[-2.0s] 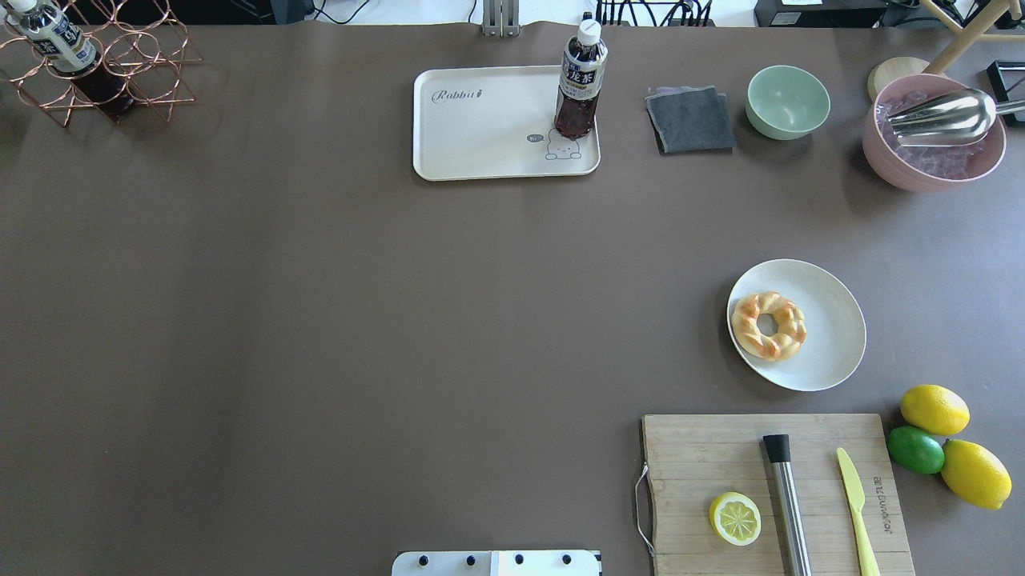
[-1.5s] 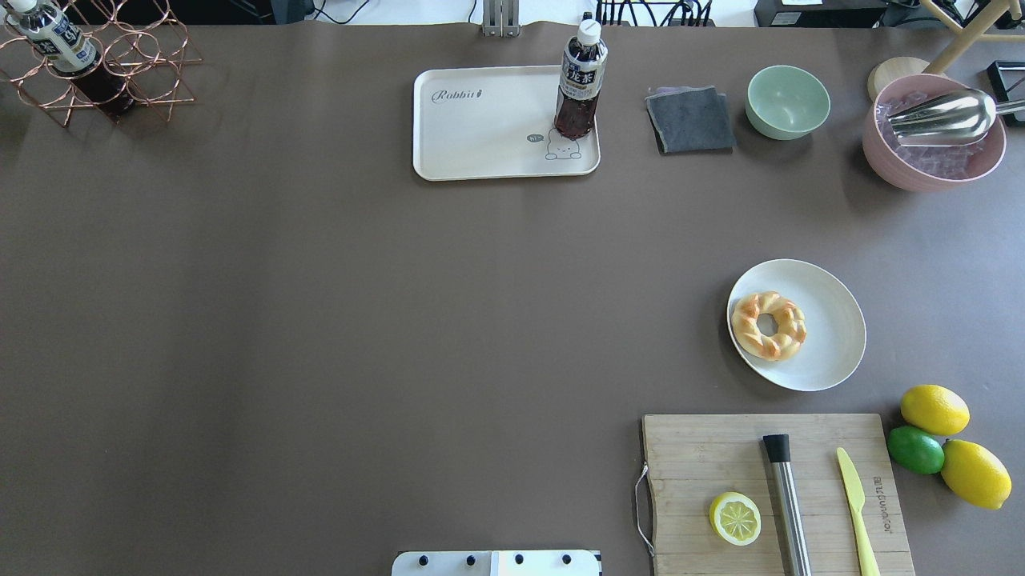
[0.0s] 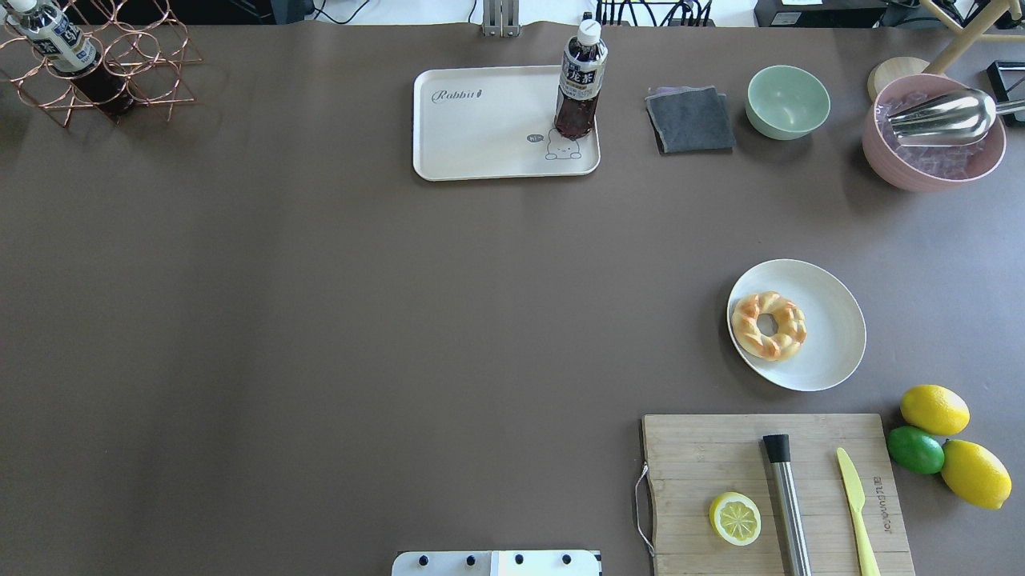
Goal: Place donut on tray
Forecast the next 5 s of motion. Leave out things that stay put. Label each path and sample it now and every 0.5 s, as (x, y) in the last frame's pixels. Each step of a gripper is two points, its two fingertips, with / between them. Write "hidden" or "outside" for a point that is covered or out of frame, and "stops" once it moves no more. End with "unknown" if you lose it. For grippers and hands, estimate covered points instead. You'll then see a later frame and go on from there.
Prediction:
white round plate: (796, 325) (796, 325) (796, 325) (796, 325) (796, 325) (796, 325) (783, 323) (721, 290) (625, 257) (495, 247) (351, 258)
golden twisted donut: (769, 325) (769, 325) (769, 325) (769, 325) (769, 325) (769, 325) (755, 325) (694, 293) (601, 260) (475, 248) (336, 253)
robot's left gripper: outside outside outside outside outside outside outside outside outside outside (7, 180)/(54, 170)
robot's right gripper: outside outside (1008, 206)/outside (865, 254)/(917, 253) (846, 303)/(889, 308) (842, 321)/(867, 324) (840, 322)/(842, 322) (774, 284)/(776, 284) (639, 246)/(641, 247) (477, 271)/(481, 272) (341, 293)/(345, 294)

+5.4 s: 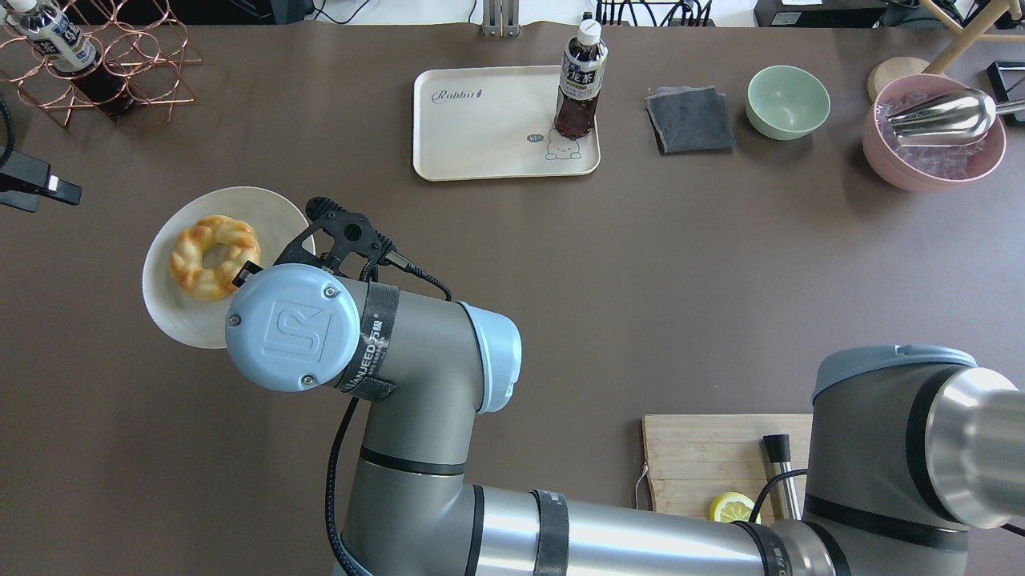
white round plate: (229, 267) (194, 252) (191, 250) (183, 248) (181, 247) (183, 246) (186, 246) (253, 214) (345, 155) (418, 107) (455, 93)
golden twisted donut: (216, 258) (181, 239) (177, 238) (170, 237) (167, 236) (167, 237) (169, 240) (236, 212) (327, 159) (400, 114) (438, 99)
robot's left gripper: (41, 205)/(80, 199) (69, 229)/(90, 227) (86, 241)/(106, 239) (94, 246)/(112, 244) (99, 246)/(110, 245) (105, 246)/(106, 246) (106, 247)/(107, 247) (178, 231)/(179, 230) (283, 174)/(284, 174) (359, 134)/(360, 133) (414, 124)/(415, 123)
robot's right gripper: (299, 301)/(303, 303) (265, 289)/(269, 292) (262, 288)/(266, 290) (256, 288)/(260, 290) (254, 287)/(257, 289) (253, 285)/(259, 289) (230, 262)/(276, 286) (320, 221)/(392, 254) (520, 180)/(585, 195) (710, 158)/(771, 156) (881, 168)/(938, 160)

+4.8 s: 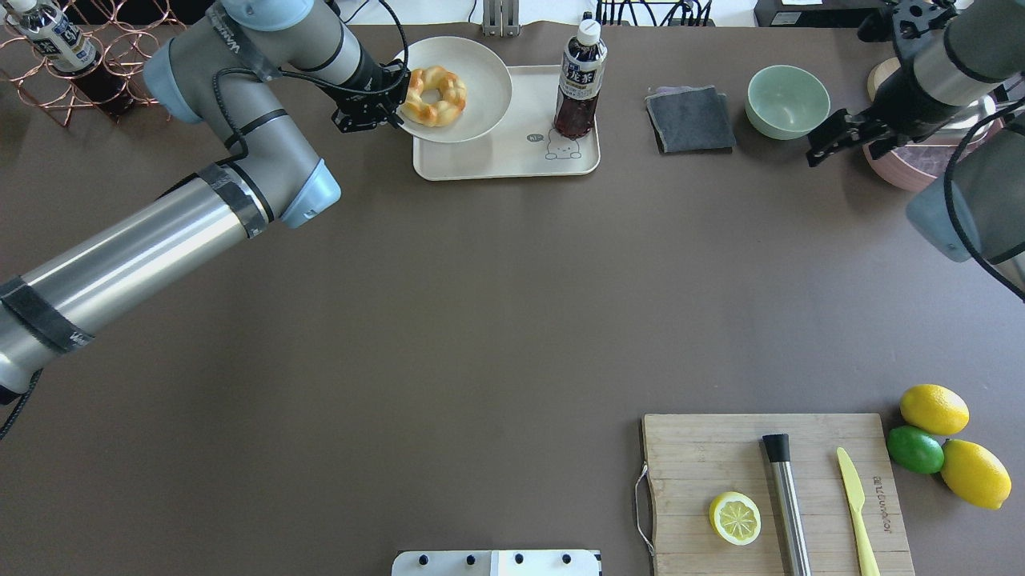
white round plate: (452, 90) (458, 97) (465, 105) stops
golden twisted donut: (434, 96) (442, 103) (451, 111) stops
robot's left gripper: (395, 122)/(396, 121) (422, 125)/(424, 124) (407, 127)/(446, 104) (297, 162)/(355, 147) (80, 193)/(147, 187) outside outside outside outside stops
robot's right gripper: (803, 161)/(862, 154) (950, 176)/(1006, 166) (997, 185)/outside outside outside outside stops

